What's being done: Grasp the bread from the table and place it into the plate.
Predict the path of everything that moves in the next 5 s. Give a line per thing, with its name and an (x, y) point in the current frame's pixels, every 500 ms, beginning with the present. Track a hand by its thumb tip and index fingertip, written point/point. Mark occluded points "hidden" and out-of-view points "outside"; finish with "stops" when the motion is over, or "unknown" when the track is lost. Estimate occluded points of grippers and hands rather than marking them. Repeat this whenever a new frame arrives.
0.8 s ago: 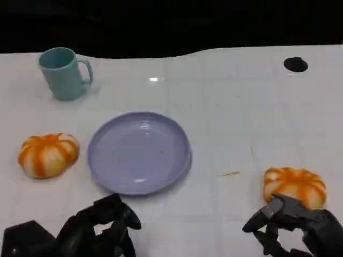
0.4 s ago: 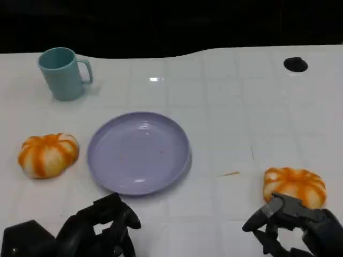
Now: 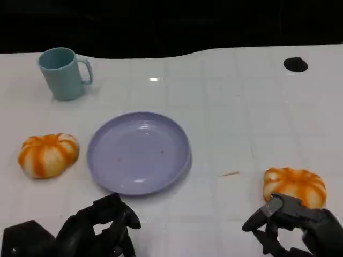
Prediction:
orange striped bread roll: (294, 193) (294, 193) (294, 193) (294, 193) (294, 193) (294, 193) (294, 193) (294, 193) (293, 187) (292, 180) (289, 172)
right robot hand: (254, 231)/(243, 229) (254, 229)/(242, 213) (261, 230)/(248, 189) (277, 238)/(257, 175) (290, 239)/(265, 171) (293, 233)/(265, 169) (292, 229)/(263, 169) (294, 227)/(267, 172) (294, 214)/(271, 171) (291, 204)/(273, 171) (287, 196)/(272, 167)

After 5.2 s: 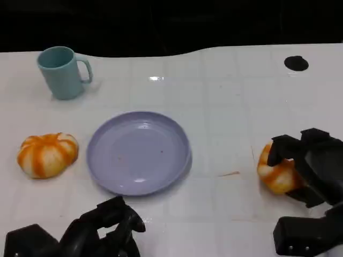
orange striped bread roll: (286, 168) (246, 154) (209, 146) (174, 142) (153, 140) (139, 163) (137, 168) stops
left robot hand: (126, 223)/(143, 231) (127, 224)/(144, 231) (128, 225)/(144, 233) (128, 227)/(144, 236) (128, 228)/(144, 237) (128, 228)/(144, 236) (126, 228)/(143, 236) (127, 228)/(143, 236) (128, 228)/(145, 237) (129, 229)/(145, 237) (126, 228)/(143, 236)
right robot hand: (284, 192)/(270, 164) (245, 179)/(232, 150) (209, 171)/(195, 143) (176, 167)/(160, 140) (159, 163)/(133, 131) (150, 163)/(127, 118) (157, 178)/(134, 127) (185, 193)/(165, 160) (228, 209)/(211, 202) (264, 226)/(251, 229) (268, 228)/(255, 230)

